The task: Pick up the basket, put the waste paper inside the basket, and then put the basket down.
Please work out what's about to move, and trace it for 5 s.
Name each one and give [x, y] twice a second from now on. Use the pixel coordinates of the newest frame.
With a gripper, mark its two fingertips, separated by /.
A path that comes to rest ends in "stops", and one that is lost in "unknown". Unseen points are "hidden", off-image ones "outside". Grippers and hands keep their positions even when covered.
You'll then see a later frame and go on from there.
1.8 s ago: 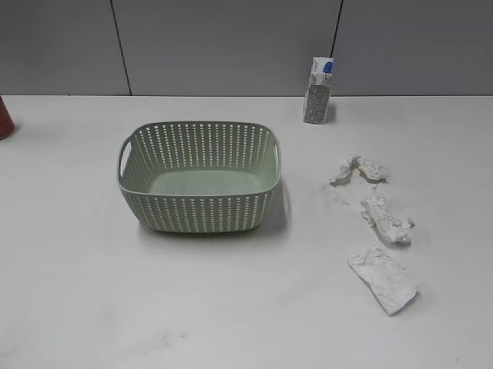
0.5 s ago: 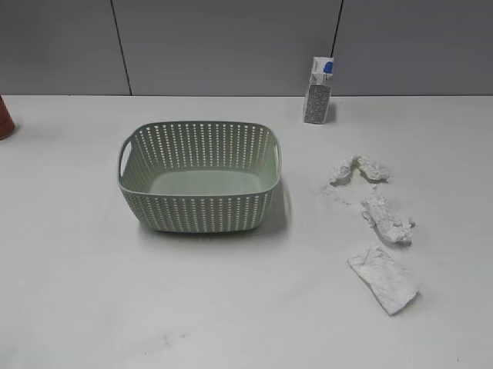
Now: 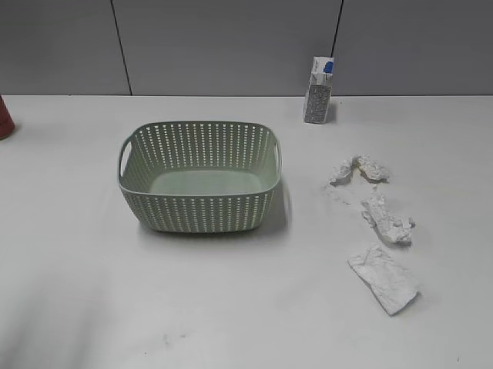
green perforated basket: [200, 177] [200, 177] [200, 177] [200, 177] [200, 177] [198, 173] [187, 162] [168, 178] [159, 186] stops
long crumpled tissue: [387, 220] [387, 220] [387, 220] [387, 220] [387, 220] [387, 220] [387, 220] [387, 220] [387, 220] [387, 220] [383, 203]
robot's left gripper: outside [66, 112]/[107, 115] [112, 155]/[148, 156] [122, 171]/[149, 171] [127, 176]/[152, 175] [139, 177]/[142, 177] [122, 154]/[122, 154] [92, 185]/[92, 185] [93, 183]/[93, 183] [94, 182]/[94, 182] [96, 182]/[97, 182]
robot's right gripper: outside outside outside outside outside outside outside outside [388, 192]/[431, 185] [364, 223]/[397, 216] [377, 219]/[379, 219]

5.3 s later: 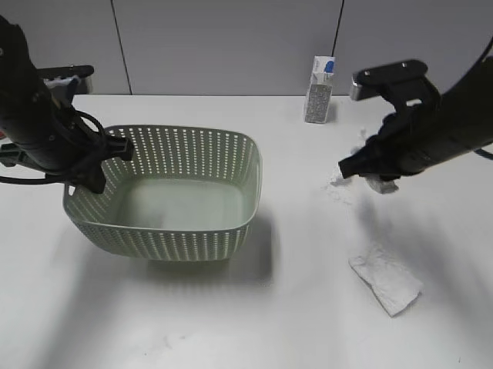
green perforated basket: [166, 192] [188, 192] [187, 190] [180, 188] [178, 188] [178, 192] stops
long crumpled tissue: [374, 165] [258, 143] [211, 167] [183, 202] [177, 209] [177, 213] [177, 216] stops
flat folded tissue: [384, 280] [384, 280] [384, 280] [384, 280] [384, 280] [362, 220] [316, 172] [216, 196] [223, 209] stops
robot's left gripper: [101, 188]/[102, 188] [129, 188]/[129, 188] [130, 188]/[130, 188] [115, 184]/[115, 184] [115, 185]/[115, 185] [115, 191]/[115, 191] stops
robot's right gripper: [360, 170]/[363, 169] [229, 123]/[232, 122] [200, 140]/[244, 129] [348, 166]/[390, 156] [370, 279]/[410, 266] [380, 269]/[387, 267] [292, 117]/[293, 116] [202, 161]/[235, 147] [300, 98]/[337, 93] [336, 162]/[369, 159] [351, 167]/[357, 166]

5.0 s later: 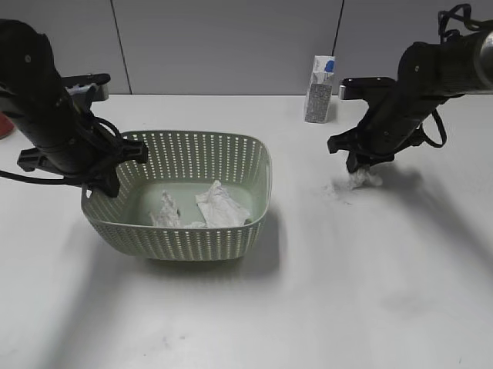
green perforated basket: [179, 195] [179, 195] [180, 195] [180, 195] [189, 185] [200, 177] [202, 173] [200, 179] stops
long crumpled tissue: [174, 216] [175, 216] [175, 216] [171, 220] [178, 209] [189, 200] [189, 196] [185, 199] stops
flat folded tissue: [223, 209] [223, 209] [225, 208] [229, 208] [235, 197] [242, 188] [243, 186] [241, 191] stops
bent twisted tissue: [363, 175] [334, 86] [208, 162] [177, 181] [185, 173] [194, 166] [194, 163] [191, 170] stops
robot's left gripper: [116, 192]/[116, 192] [116, 193]/[117, 193] [118, 194]/[118, 194] [118, 194]/[118, 194] [123, 188]/[123, 188] [142, 175]/[142, 175] [137, 169]/[144, 168] [117, 166]/[158, 165] [70, 111]/[118, 114] outside outside
robot's right gripper: [351, 167]/[357, 166] [323, 73]/[325, 72] [184, 127]/[205, 119] [216, 123]/[257, 113] [423, 133]/[465, 128] outside outside outside stops

